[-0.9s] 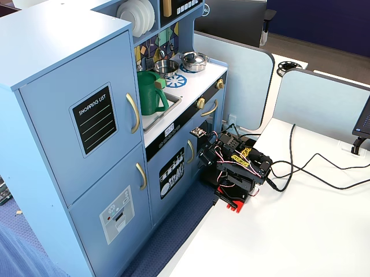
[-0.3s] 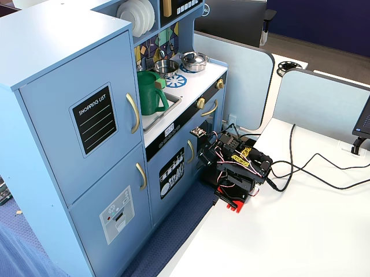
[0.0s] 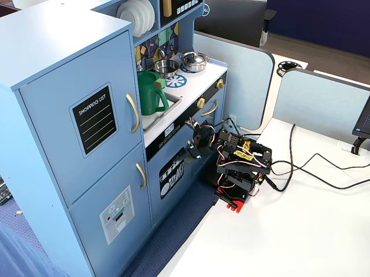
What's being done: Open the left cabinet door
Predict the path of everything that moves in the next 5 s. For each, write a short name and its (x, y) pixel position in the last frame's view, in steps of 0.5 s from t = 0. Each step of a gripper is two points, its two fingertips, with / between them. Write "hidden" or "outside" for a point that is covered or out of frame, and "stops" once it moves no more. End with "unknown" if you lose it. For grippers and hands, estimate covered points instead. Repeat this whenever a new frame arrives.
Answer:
blue cabinet door with shopping list: (89, 115) (89, 115) (89, 115) (90, 116) (96, 119) (102, 122) (102, 122) (109, 129) (113, 141) stops
black robot gripper: (172, 162)/(174, 164) (153, 123)/(151, 136) (145, 109)/(142, 125) (129, 121)/(130, 137) (146, 120)/(149, 136) (164, 118)/(167, 136) (158, 110)/(157, 123) (153, 125)/(156, 140) (159, 129)/(163, 144) (181, 143)/(184, 152) (196, 165)/(198, 167)

